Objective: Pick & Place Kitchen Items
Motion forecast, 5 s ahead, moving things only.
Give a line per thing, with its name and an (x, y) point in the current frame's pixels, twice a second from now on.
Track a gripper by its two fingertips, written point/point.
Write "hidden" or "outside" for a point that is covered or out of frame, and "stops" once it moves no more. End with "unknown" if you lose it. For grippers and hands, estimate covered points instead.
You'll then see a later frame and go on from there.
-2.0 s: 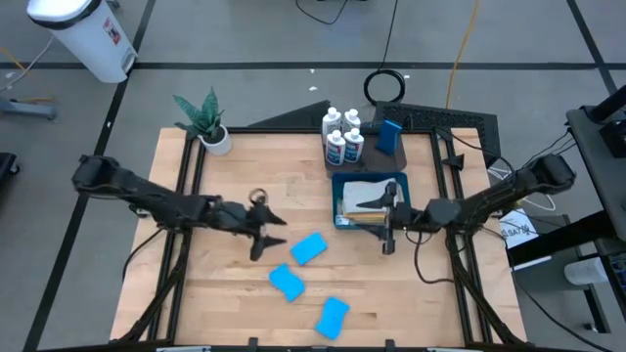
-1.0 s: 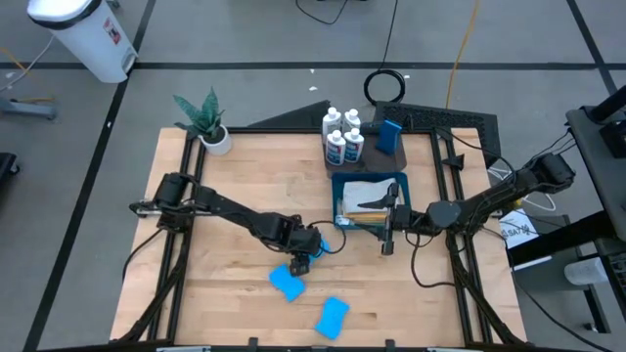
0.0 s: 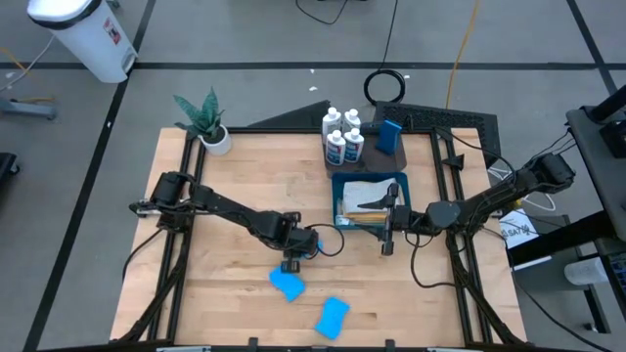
blue sponge: (307, 248) (305, 239) (302, 230) (297, 227) (302, 231) (303, 232) (305, 235) (308, 237) (311, 235) stops
robot's left gripper: (294, 243)/(293, 248) (289, 226)/(289, 226) (296, 224)/(296, 225) (289, 223)/(289, 223) (294, 226)/(294, 226) (294, 228)/(294, 228) (295, 229)/(296, 232) (294, 228)/(295, 243) (302, 220)/(305, 237) (310, 228)/(309, 245) (305, 234)/(304, 243)
robot's right gripper: (356, 222)/(358, 207) (356, 222)/(358, 207) (355, 218)/(357, 203) (343, 216)/(348, 200) (312, 235)/(315, 215) (307, 232)/(310, 216) (308, 233)/(308, 227) (308, 230)/(308, 230) (317, 229)/(317, 219) (326, 233)/(326, 220) (326, 232)/(326, 220)

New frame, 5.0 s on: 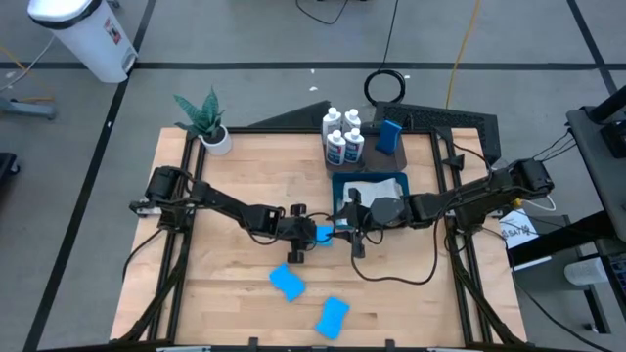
blue sponge: (315, 235) (304, 222) (303, 215) (302, 210) (303, 211) (304, 212) (305, 217) (324, 210) (348, 183) (369, 159) (382, 146)
robot's left gripper: (305, 234)/(304, 243) (300, 223)/(300, 224) (299, 210)/(299, 210) (301, 210)/(301, 211) (301, 212)/(302, 212) (303, 216)/(304, 217) (305, 218)/(307, 230) (283, 220)/(282, 240) (253, 196)/(254, 215) (246, 194)/(248, 212) (246, 193)/(248, 211)
robot's right gripper: (326, 232)/(326, 220) (327, 233)/(327, 222) (328, 231)/(328, 220) (316, 214)/(319, 200) (311, 214)/(314, 200) (312, 210)/(312, 207) (312, 212)/(312, 212) (331, 208)/(331, 208) (356, 184)/(356, 184) (382, 157)/(382, 157) (389, 144)/(389, 144)

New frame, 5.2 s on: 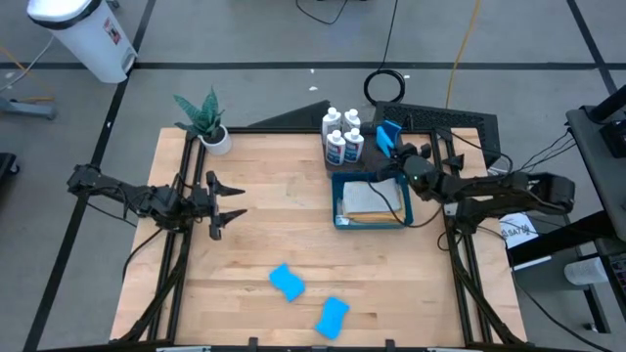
blue sponge: (385, 143) (386, 143) (384, 153) (376, 162) stops
robot's left gripper: (246, 193)/(248, 211) (247, 193)/(248, 211) (249, 195)/(251, 213) (249, 195)/(251, 213) (250, 201)/(250, 219) (254, 209)/(252, 226) (270, 237)/(263, 254) (284, 271)/(277, 288) (285, 263)/(279, 282) (287, 271)/(276, 290) (285, 273)/(275, 290)
robot's right gripper: (389, 143)/(389, 142) (389, 142)/(390, 142) (382, 146)/(390, 142) (365, 157)/(371, 150) (360, 207)/(359, 196) (365, 228)/(361, 217) (356, 252)/(351, 240) (344, 278)/(339, 265) stops

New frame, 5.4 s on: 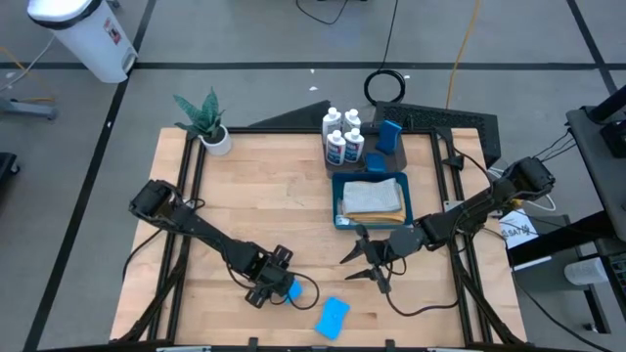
blue sponge: (287, 286) (298, 259) (308, 244) (296, 211) (279, 186) (277, 176) (275, 166) (280, 168) (283, 176) (287, 188) (287, 193)
robot's left gripper: (284, 272)/(276, 286) (289, 263)/(289, 264) (306, 243)/(305, 245) (296, 210)/(296, 211) (289, 197)/(289, 197) (287, 180)/(287, 181) (285, 175)/(286, 175) (290, 177)/(290, 177) (294, 185)/(294, 186) (295, 197)/(295, 197) (293, 213)/(293, 214)
robot's right gripper: (345, 277)/(340, 264) (344, 276)/(340, 263) (348, 267)/(344, 254) (362, 256)/(358, 243) (353, 187)/(355, 175) (353, 173)/(357, 162) (352, 197)/(352, 185) (359, 201)/(359, 190) (360, 200)/(360, 188) (362, 202)/(362, 191) (364, 214)/(363, 202)

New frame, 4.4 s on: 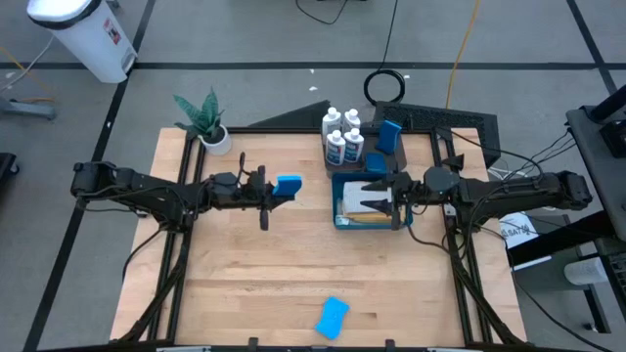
blue sponge: (287, 187) (287, 192) (287, 198) (287, 203) (291, 209) (314, 218) (329, 219) (335, 218) stops
robot's left gripper: (295, 196)/(295, 196) (293, 213)/(293, 213) (293, 210)/(293, 212) (293, 212)/(293, 213) (296, 215)/(296, 216) (319, 225)/(319, 226) (339, 225)/(339, 227) stops
robot's right gripper: (362, 199)/(362, 188) (364, 214)/(363, 202) (364, 214)/(362, 201) (364, 214)/(362, 202) (364, 214)/(362, 202) (364, 214)/(362, 202) (360, 216)/(358, 203) (344, 219)/(343, 207) (338, 220)/(336, 207) (336, 216)/(336, 208) (336, 213)/(336, 212)

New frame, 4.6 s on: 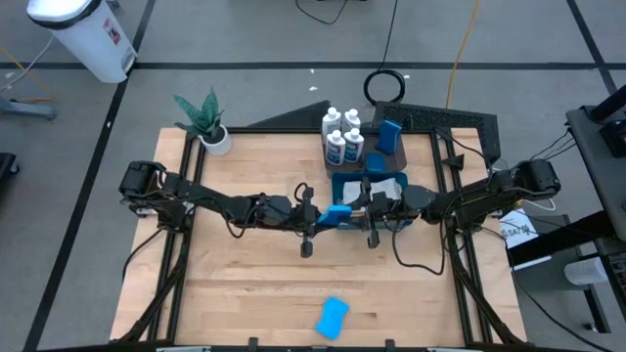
blue sponge: (335, 215) (334, 216) (334, 217) (335, 216) (345, 205) (355, 194) (355, 192) (355, 192) (356, 190) (360, 182) (367, 168)
robot's left gripper: (338, 225)/(338, 226) (338, 223)/(338, 227) (338, 225)/(338, 230) (338, 222)/(337, 242) (338, 221)/(337, 242) (338, 221)/(337, 242) (327, 269)/(311, 286) (313, 292)/(292, 305) (316, 289)/(295, 303) (322, 282)/(304, 298) (335, 257)/(325, 278)
robot's right gripper: (336, 216)/(336, 209) (336, 213)/(336, 212) (336, 213)/(336, 213) (338, 213)/(338, 213) (352, 205)/(352, 205) (359, 191)/(359, 191) (359, 190)/(359, 189) (359, 190)/(359, 190) (359, 190)/(359, 190) (363, 181)/(363, 180) (371, 169)/(371, 168)

